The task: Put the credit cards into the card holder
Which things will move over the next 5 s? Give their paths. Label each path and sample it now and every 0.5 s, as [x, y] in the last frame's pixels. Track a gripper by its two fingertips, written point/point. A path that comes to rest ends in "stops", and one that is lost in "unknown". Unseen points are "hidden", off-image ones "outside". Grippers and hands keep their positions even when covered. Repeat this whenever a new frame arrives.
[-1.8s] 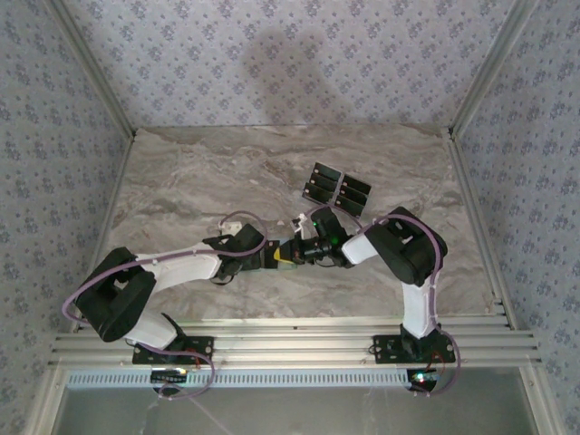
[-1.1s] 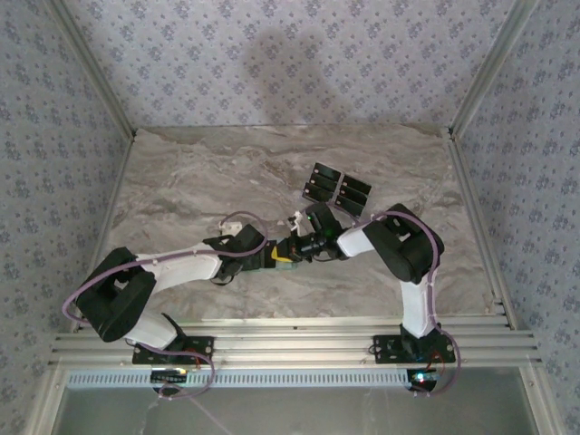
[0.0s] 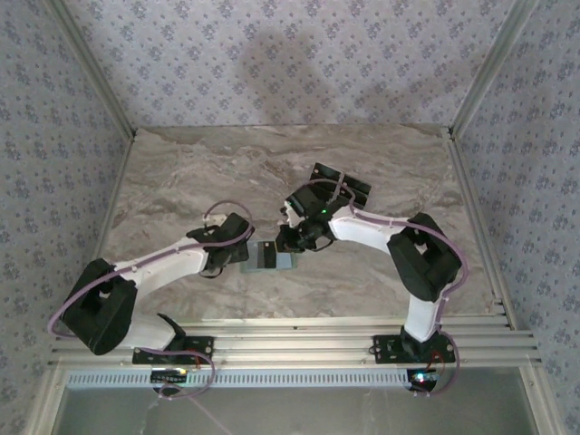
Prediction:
black credit card: [266, 255] [263, 255] [260, 255] [256, 255] [252, 256] [258, 256] stops
robot's left gripper: [203, 253]/[236, 248] [197, 264]/[229, 259] [199, 265]/[230, 259] [199, 265]/[231, 259] [200, 265]/[231, 259] [200, 264]/[232, 258] [202, 261]/[234, 255] [204, 262]/[235, 257] [205, 262]/[236, 257] [204, 261]/[236, 257] [211, 255]/[243, 250]
robot's right gripper: [279, 250]/[281, 250] [282, 257]/[283, 257] [275, 255]/[276, 255] [268, 255]/[268, 255] [262, 254]/[263, 254] [276, 253]/[279, 253] [283, 253]/[286, 253] [276, 248]/[278, 248] [273, 253]/[274, 253] [272, 241]/[281, 240] [282, 240]/[293, 238]

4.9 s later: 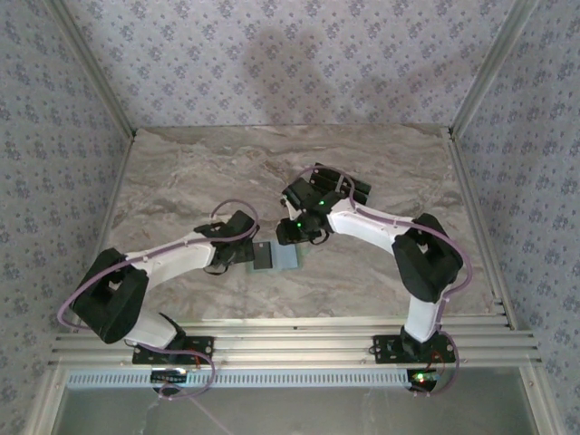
robot's left gripper: [211, 255]/[242, 250] [213, 254]/[245, 250] [215, 255]/[247, 252] [221, 255]/[253, 252] [236, 256]/[268, 255] [242, 258]/[274, 258] [241, 259]/[272, 259] [241, 259]/[272, 259] [240, 259]/[272, 259] [239, 258]/[270, 258] [211, 252]/[244, 246]
robot's right gripper: [282, 239]/[293, 237] [283, 247]/[294, 244] [280, 250]/[291, 248] [275, 249]/[286, 249] [275, 248]/[285, 249] [274, 248]/[285, 249] [279, 245]/[290, 246] [283, 246]/[294, 248] [278, 249]/[289, 250] [272, 248]/[282, 250] [262, 250]/[272, 251]

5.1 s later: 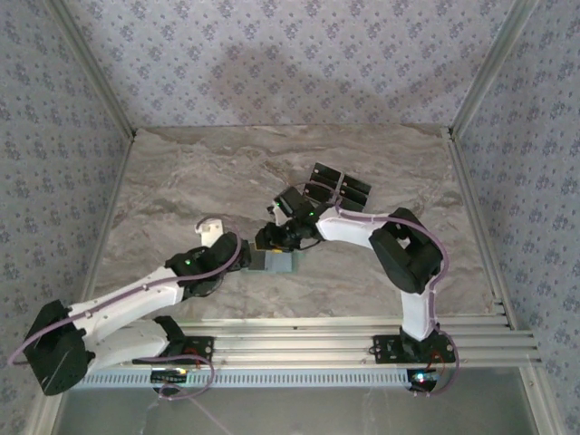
black credit card: [349, 207] [349, 207] [349, 207] [349, 207] [349, 207] [349, 207] [348, 207] [347, 207] [343, 205] [339, 203] [333, 201]
robot's left gripper: [207, 253]/[240, 246] [195, 256]/[228, 247] [196, 249]/[230, 243] [209, 238]/[244, 235] [214, 234]/[248, 230] [214, 236]/[247, 230] stops
robot's right gripper: [258, 248]/[268, 249] [243, 251]/[255, 252] [269, 218]/[282, 218] [327, 192]/[341, 190] [339, 199]/[350, 193] [342, 204]/[351, 198] [345, 204]/[350, 200] [347, 203]/[349, 202] [343, 202]/[344, 201] [335, 199]/[336, 198] [334, 193]/[335, 193]

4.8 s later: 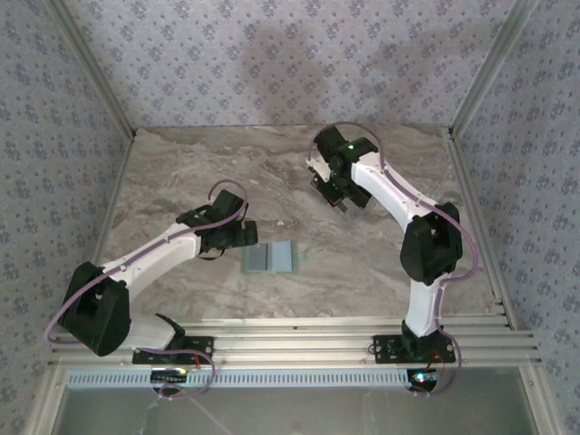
black credit card: [336, 201] [328, 201] [320, 201] [305, 222] [289, 242] [280, 249] [279, 253] [277, 252] [276, 253] [275, 255] [274, 258]
robot's left gripper: [217, 239]/[249, 234] [216, 235]/[248, 232] [215, 233]/[247, 230] [215, 235]/[247, 232] [222, 247]/[254, 247] [214, 256]/[246, 256] stops
robot's right gripper: [335, 196]/[336, 196] [332, 191]/[332, 190] [325, 196]/[326, 195] [311, 221]/[312, 221] [295, 239]/[296, 239] [286, 247]/[287, 247] [285, 249]/[285, 249] [284, 250]/[284, 250] [282, 250]/[283, 250] [282, 252]/[283, 252] [282, 257]/[282, 257]

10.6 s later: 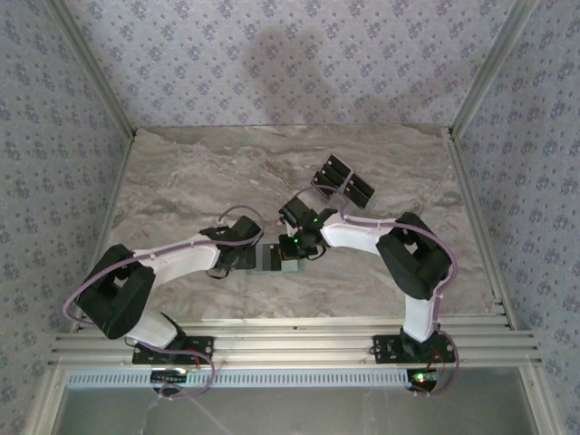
robot's right gripper: [285, 256]/[286, 256] [281, 255]/[282, 255] [276, 255]/[276, 255] [271, 256]/[271, 255] [276, 249]/[277, 249] [276, 253]/[277, 253] [275, 254]/[276, 254] [273, 254]/[274, 254] [275, 254]/[276, 254] [277, 258]/[278, 258] [272, 258]/[273, 258]

